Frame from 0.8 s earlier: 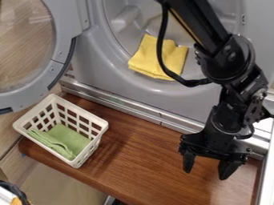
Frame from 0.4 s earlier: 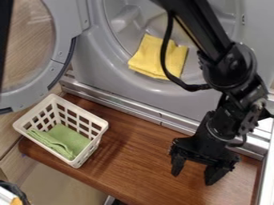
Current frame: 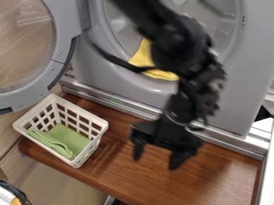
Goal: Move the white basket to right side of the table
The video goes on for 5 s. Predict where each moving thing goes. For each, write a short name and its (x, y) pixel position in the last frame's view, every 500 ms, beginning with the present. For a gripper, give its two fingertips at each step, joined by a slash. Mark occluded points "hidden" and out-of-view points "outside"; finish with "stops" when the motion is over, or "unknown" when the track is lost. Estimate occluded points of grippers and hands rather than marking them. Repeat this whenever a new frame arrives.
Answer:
white plastic basket: (61, 130) (61, 130) (61, 130) (61, 129) (53, 134) (63, 135) (107, 134) (154, 151) (177, 160) (175, 159) (174, 158)
green folded cloth: (61, 141) (61, 141) (61, 141) (62, 140) (55, 144) (65, 144) (109, 142) (157, 162) (178, 172) (176, 170) (173, 169)
black robot gripper: (136, 160)/(172, 169) (92, 134)/(126, 143) (78, 138)/(109, 147) (82, 150)/(104, 157) (82, 149)/(95, 155) (93, 140)/(102, 146) (138, 140)/(147, 148) (188, 166)/(198, 172) (210, 182)/(222, 188) (194, 162)/(217, 170) (178, 143)/(212, 152)

